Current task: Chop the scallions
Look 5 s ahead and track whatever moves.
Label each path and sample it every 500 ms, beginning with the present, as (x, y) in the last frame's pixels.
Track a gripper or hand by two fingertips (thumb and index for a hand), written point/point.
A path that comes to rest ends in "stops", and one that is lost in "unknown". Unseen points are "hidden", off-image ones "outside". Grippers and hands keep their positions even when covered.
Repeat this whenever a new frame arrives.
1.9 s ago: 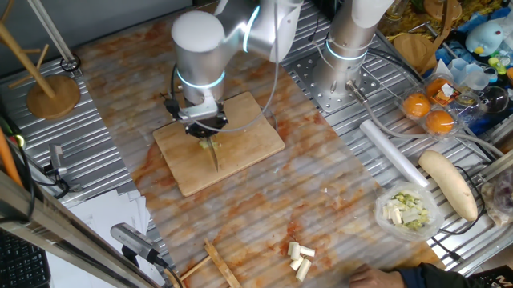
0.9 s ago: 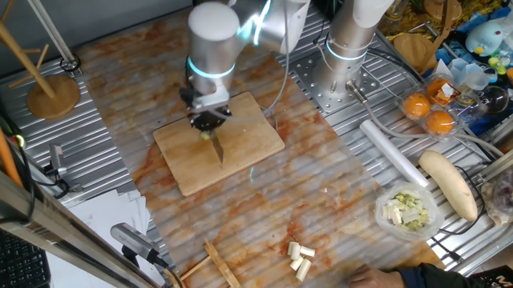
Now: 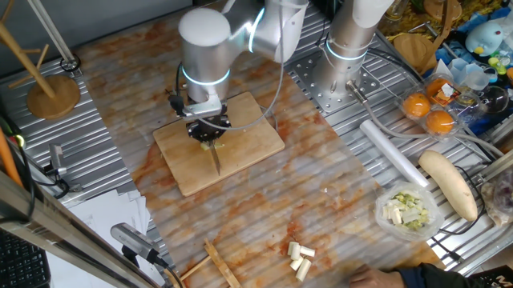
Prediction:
white scallion segment: (304, 270) (304, 270) (304, 270) (304, 270) (304, 270) (304, 270) (304, 270) (304, 270) (306, 268) (318, 260) (330, 253)
human hand: (358, 286)/(350, 283) (358, 286)/(350, 283) (358, 286)/(350, 284) (358, 286)/(350, 284) (358, 286)/(350, 284) (358, 286)/(350, 285) (342, 284)/(334, 278) (327, 280)/(319, 272) (320, 276)/(311, 266) (327, 266)/(321, 255) (334, 257)/(330, 244)
gripper: (210, 144)/(209, 144) (210, 134)/(209, 134) (211, 140)/(210, 140) (211, 134)/(210, 135) (211, 138)/(211, 138) (211, 141)/(210, 141) (213, 134)/(212, 134) (212, 142)/(212, 142) (212, 146)/(212, 146) (213, 142)/(212, 142) (212, 142)/(212, 142)

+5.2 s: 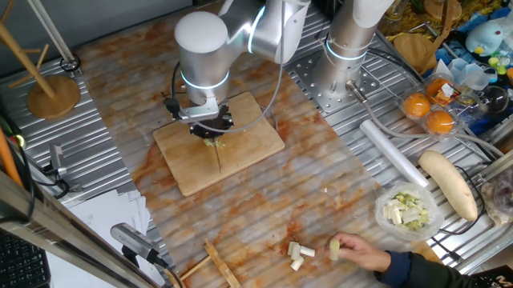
steel kitchen knife: (215, 140) (212, 138) (211, 137) (211, 138) (210, 136) (210, 136) (211, 139) (211, 135) (212, 129) (214, 129) (213, 133)
white scallion segment: (334, 250) (333, 246) (336, 254) (335, 255) (334, 256) (330, 258) (325, 262) (322, 265) (321, 269) stops
human hand: (337, 253)/(334, 239) (338, 250)/(334, 236) (343, 256)/(331, 247) (344, 258)/(332, 248) (342, 260)/(332, 249) (338, 262)/(328, 252) (328, 266)/(319, 257) (325, 270)/(314, 260) (325, 272)/(313, 263) (324, 272)/(316, 262) (325, 271)/(317, 262)
gripper: (213, 140)/(212, 140) (210, 138)/(209, 138) (209, 139)/(209, 139) (208, 139)/(208, 139) (210, 131)/(210, 131) (208, 141)/(208, 141) (209, 144)/(209, 144) (209, 133)/(208, 133) (211, 129)/(210, 129) (212, 132)/(212, 132) (212, 135)/(211, 135)

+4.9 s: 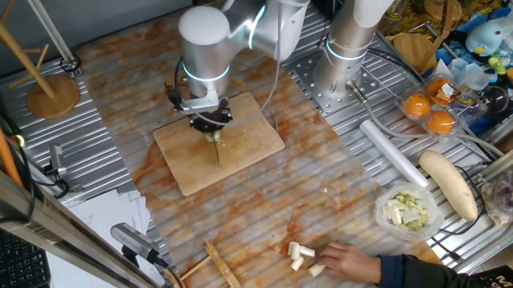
steel kitchen knife: (213, 133) (213, 135) (213, 133) (214, 131) (216, 129) (219, 126) stops
gripper: (212, 135)/(211, 135) (213, 137)/(212, 137) (214, 134)/(213, 134) (214, 133)/(214, 133) (217, 133)/(217, 132) (220, 132)/(220, 132) (220, 132)/(220, 132) (220, 132)/(220, 132) (221, 131)/(221, 131) (217, 129)/(217, 129) (220, 127)/(220, 127)

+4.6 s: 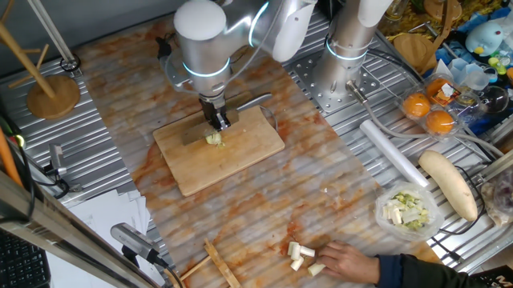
gripper: (217, 129)/(217, 129) (220, 127)/(220, 127) (216, 134)/(216, 134) (213, 137)/(213, 137) (221, 128)/(220, 128) (221, 135)/(221, 135) (223, 137)/(223, 137) (220, 140)/(219, 140) (219, 141)/(219, 141) (220, 139)/(220, 139) (220, 135)/(219, 134)

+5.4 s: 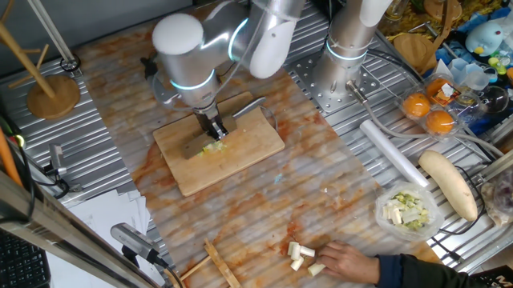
gripper: (217, 140)/(217, 139) (220, 136)/(220, 136) (222, 134)/(222, 134) (220, 142)/(220, 141) (219, 142)/(219, 142) (221, 131)/(221, 131) (217, 129)/(216, 129) (214, 134)/(214, 133) (217, 131)/(217, 131) (218, 131)/(218, 131) (216, 138)/(215, 138)

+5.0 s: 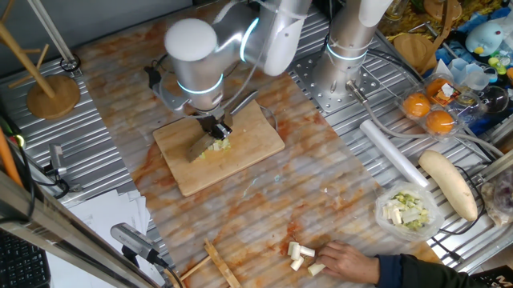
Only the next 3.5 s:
steel kitchen knife: (217, 132) (222, 133) (223, 135) (224, 136) (225, 138) stops
gripper: (216, 138)/(215, 138) (220, 139)/(219, 138) (221, 137)/(221, 136) (221, 141)/(220, 141) (223, 142)/(222, 141) stops

